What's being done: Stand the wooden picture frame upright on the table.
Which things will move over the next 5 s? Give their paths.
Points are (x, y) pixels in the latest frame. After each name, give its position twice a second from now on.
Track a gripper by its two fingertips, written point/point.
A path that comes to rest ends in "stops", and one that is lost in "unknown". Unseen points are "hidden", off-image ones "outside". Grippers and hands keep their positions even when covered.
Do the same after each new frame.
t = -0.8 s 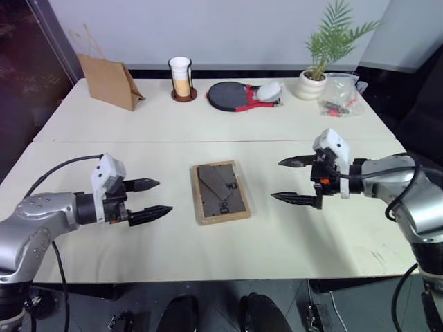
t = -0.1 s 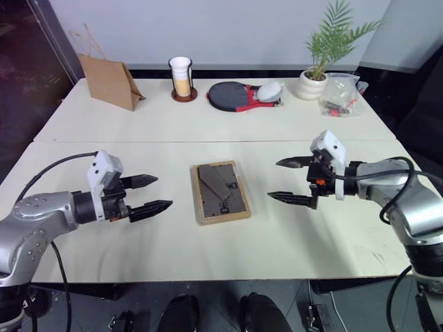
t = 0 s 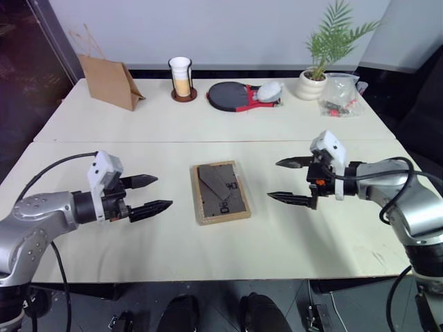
wooden picture frame: (219, 192) (219, 192) (219, 192) (216, 194) (210, 196) (210, 196) (203, 195) (198, 185) (203, 175) (213, 168) (214, 160)
left gripper: (159, 178)/(173, 202) (156, 179)/(167, 194) (182, 194)/(186, 199) (183, 204)/(188, 209) (170, 211)/(180, 221) (180, 199)/(185, 202) (192, 202)/(195, 198) (196, 202)/(200, 197) (205, 198)/(209, 192) (215, 194)/(219, 188) (217, 186)/(221, 180)
right gripper: (275, 163)/(267, 194) (277, 160)/(267, 185) (257, 177)/(253, 185) (251, 190)/(250, 192) (255, 201)/(254, 202) (247, 199)/(245, 201) (227, 206)/(226, 208) (238, 197)/(236, 199) (231, 156)/(223, 173) (215, 132)/(201, 158) (214, 132)/(198, 158)

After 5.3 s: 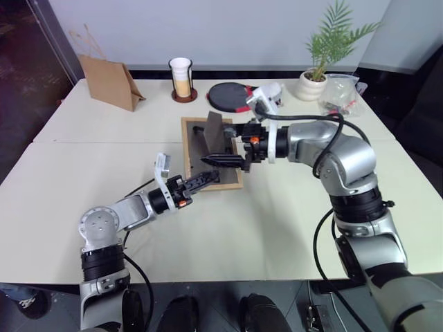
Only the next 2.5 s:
wooden picture frame: (211, 154) (204, 160) (201, 165) (201, 165) (207, 163) (222, 168)
left gripper: (215, 179)/(219, 173) (208, 185)/(212, 178) (204, 187)/(207, 181) (202, 194)/(206, 186) (194, 195)/(201, 191) (154, 183)/(169, 199)
right gripper: (216, 131)/(201, 159) (266, 121)/(255, 154) (226, 150)/(221, 124) (216, 147)/(210, 131) (214, 153)/(209, 149) (230, 181)/(226, 193)

